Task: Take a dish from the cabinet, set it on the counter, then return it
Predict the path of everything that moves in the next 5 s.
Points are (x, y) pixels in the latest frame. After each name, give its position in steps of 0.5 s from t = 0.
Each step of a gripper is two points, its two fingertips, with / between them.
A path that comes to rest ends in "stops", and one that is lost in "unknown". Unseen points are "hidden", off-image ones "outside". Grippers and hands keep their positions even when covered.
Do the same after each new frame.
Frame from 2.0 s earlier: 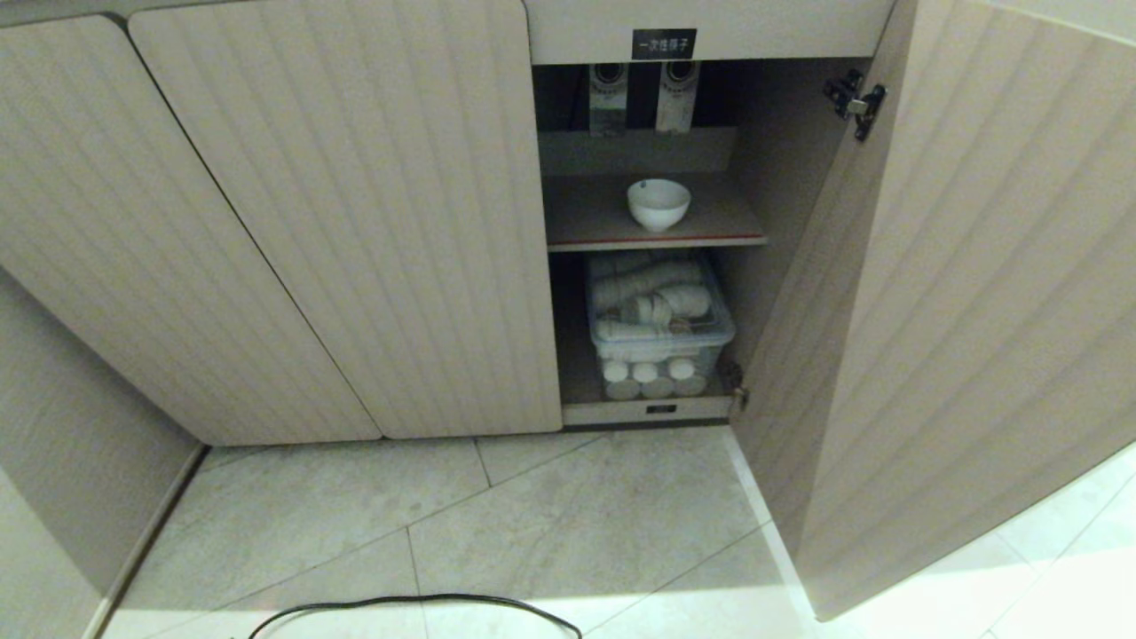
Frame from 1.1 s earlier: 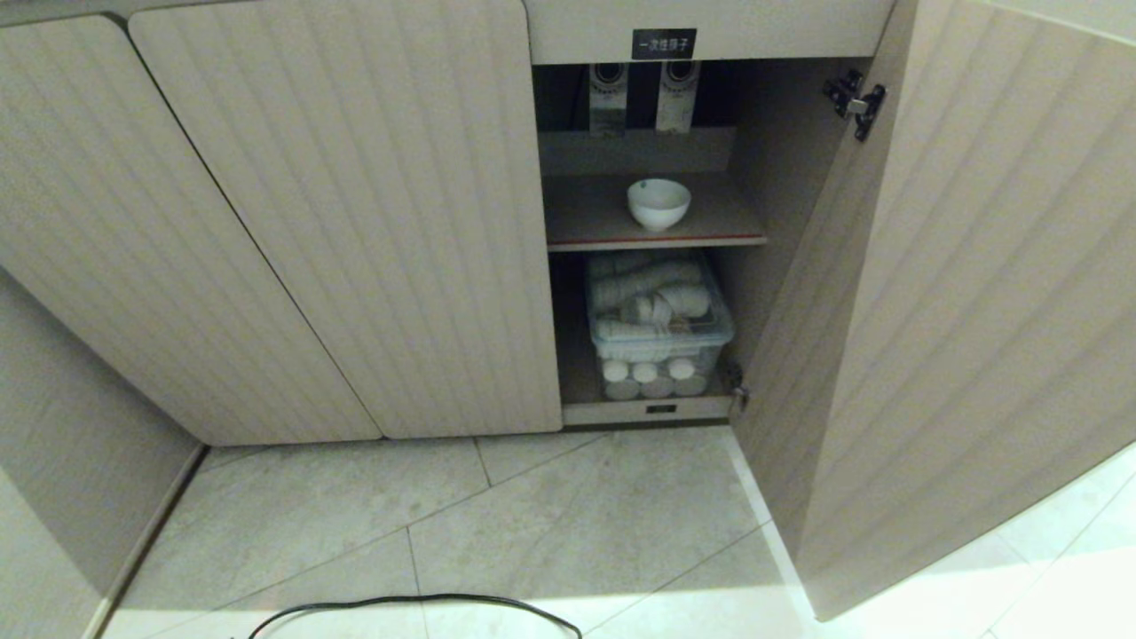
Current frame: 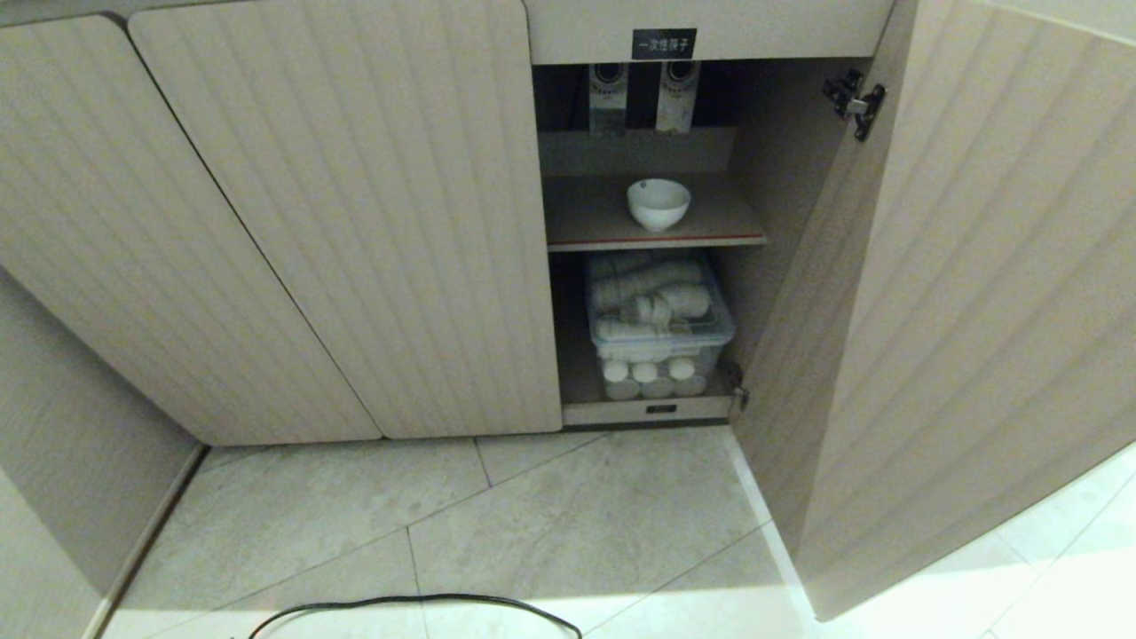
white bowl: (659, 204) (659, 204) (659, 204) (666, 204) (687, 202) (708, 202) stops

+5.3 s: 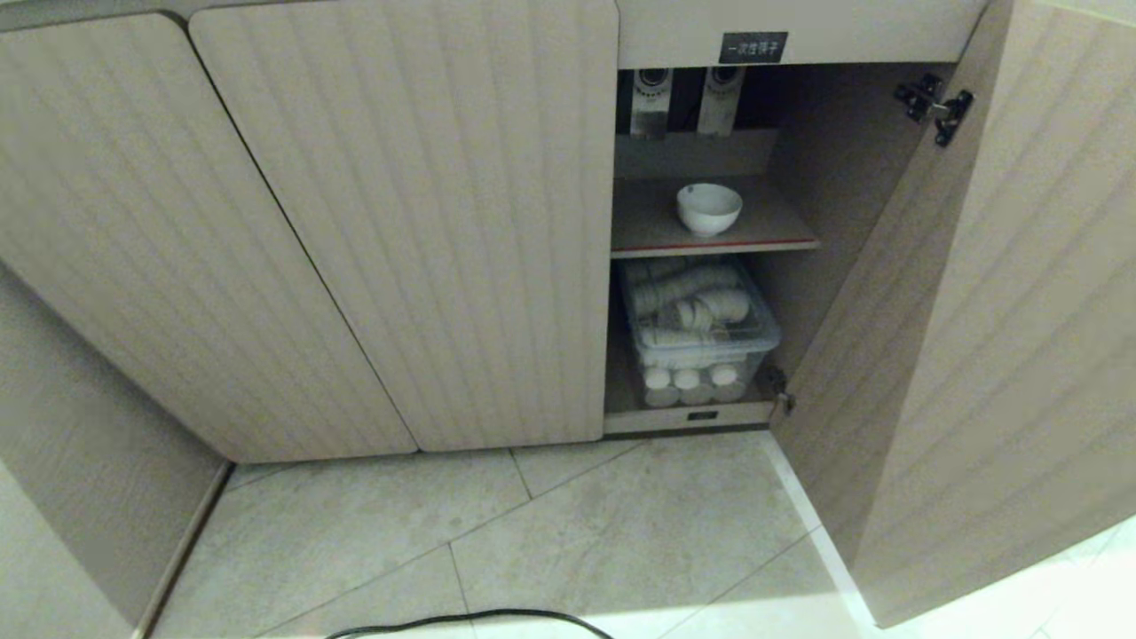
white bowl: (708, 209) (722, 241) (740, 278) (742, 292) (740, 285) stops

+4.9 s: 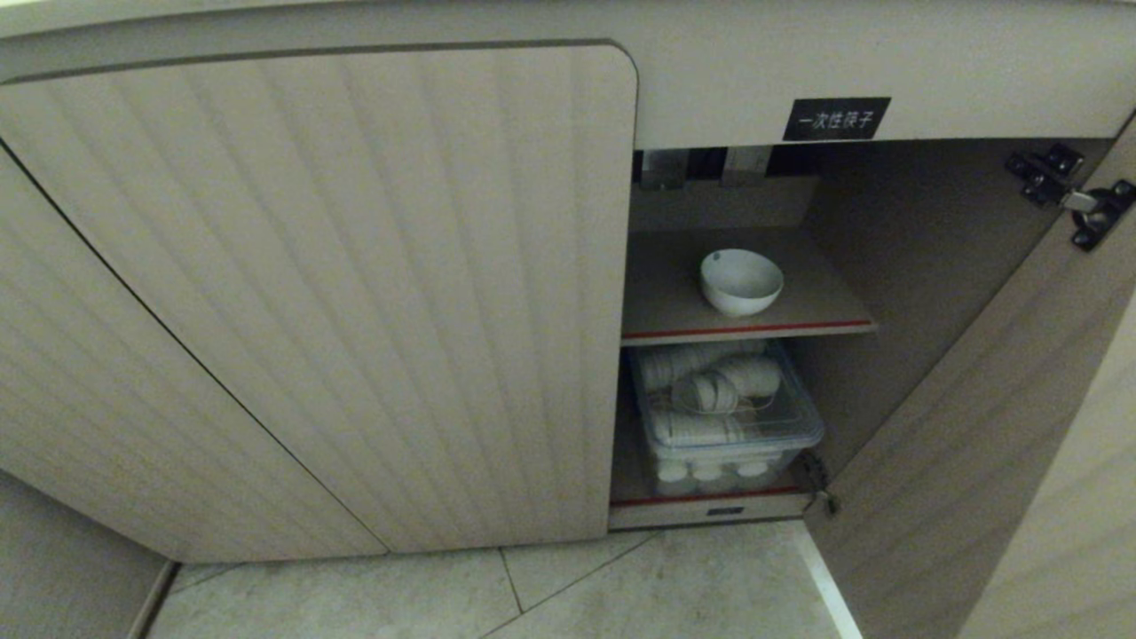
robot's right gripper: outside outside outside outside outside outside outside (1128, 573)/(1131, 570) (951, 495)/(954, 493) (854, 465)/(856, 464) (819, 386)/(821, 385)

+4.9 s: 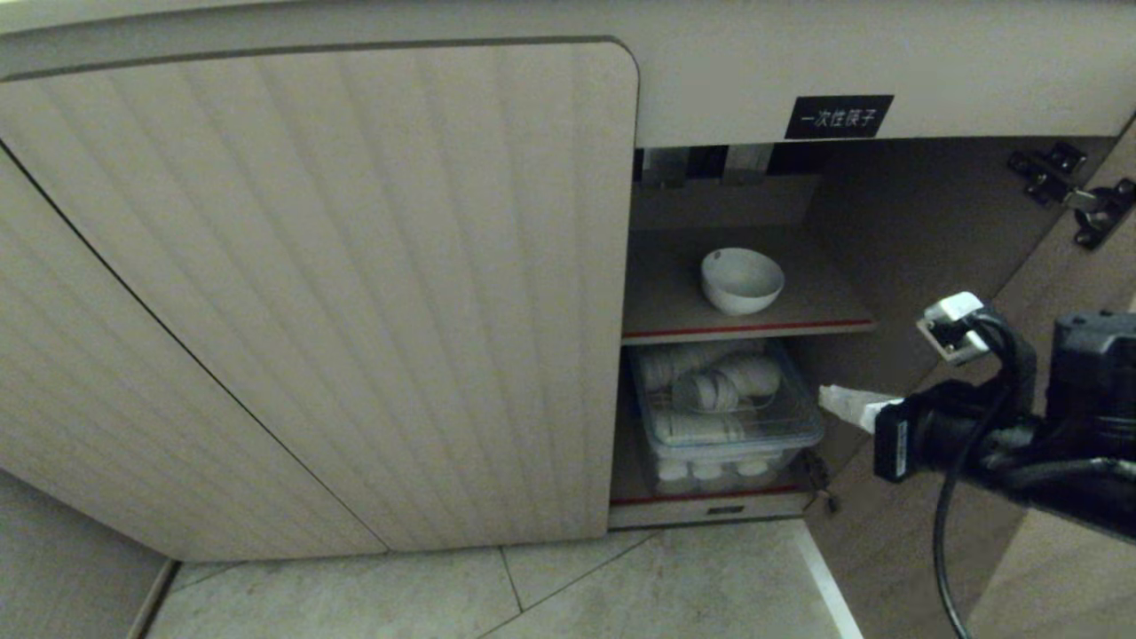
robot's right gripper: (824, 400)/(827, 399) (817, 371)/(820, 370) (816, 336)/(819, 335) (825, 315)/(828, 315) (828, 304)/(831, 304) (821, 284)/(824, 284) (804, 282)/(825, 283) (782, 281)/(840, 283) (779, 278)/(851, 282) (774, 265)/(850, 270) (763, 253)/(840, 259)

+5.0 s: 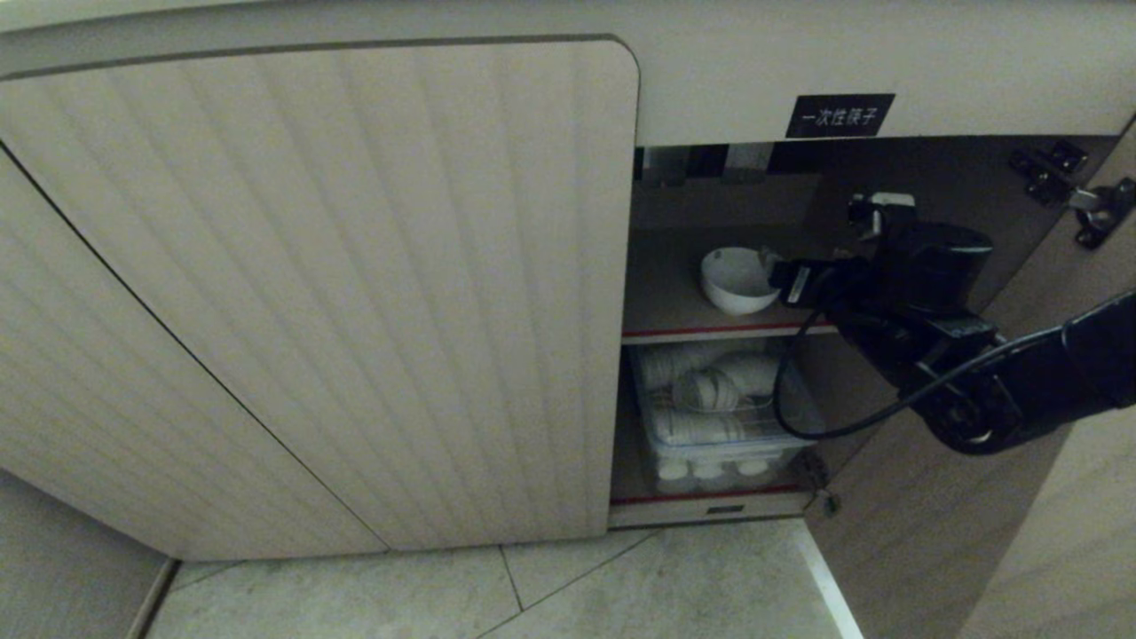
robot's right gripper: (763, 253)/(840, 259) (753, 238)/(828, 244) (743, 240)/(817, 245) (745, 240)/(817, 244) (740, 251)/(811, 254) (739, 254)/(809, 258) (737, 257)/(808, 260) (734, 269)/(804, 270) stops

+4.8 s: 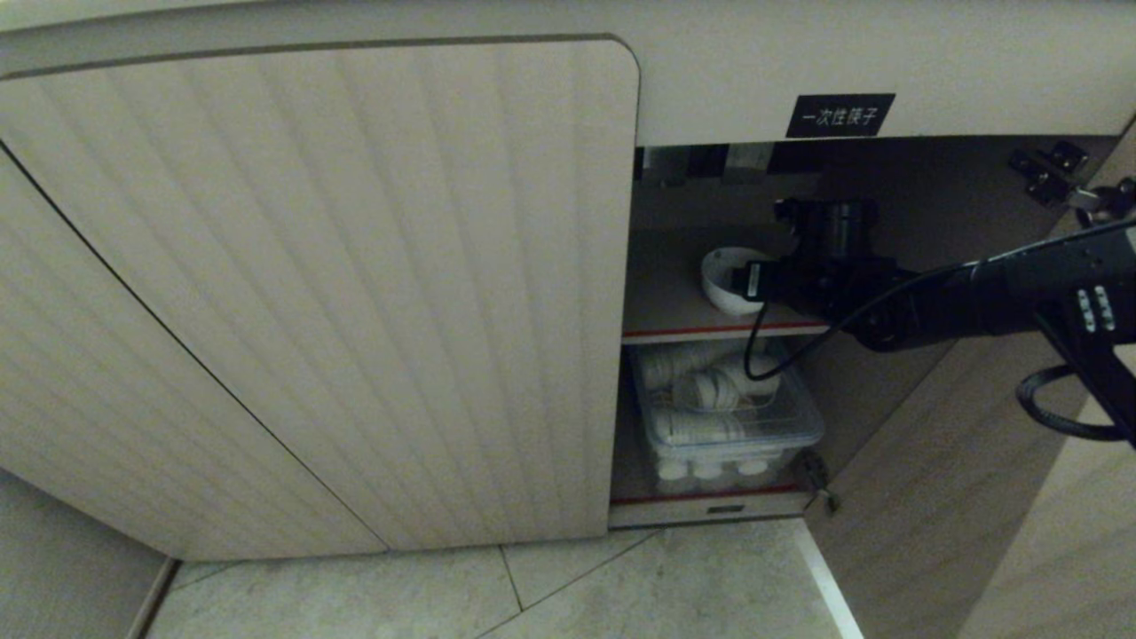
robot's right gripper: (728, 272)/(796, 273) (728, 273)/(796, 274) (728, 270)/(796, 271) (728, 274)/(796, 275) (730, 275)/(799, 275) (732, 277)/(800, 277) (729, 285)/(797, 285) (747, 285)/(777, 286) (757, 283)/(765, 283) (759, 293)/(766, 294) (764, 292)/(772, 293)

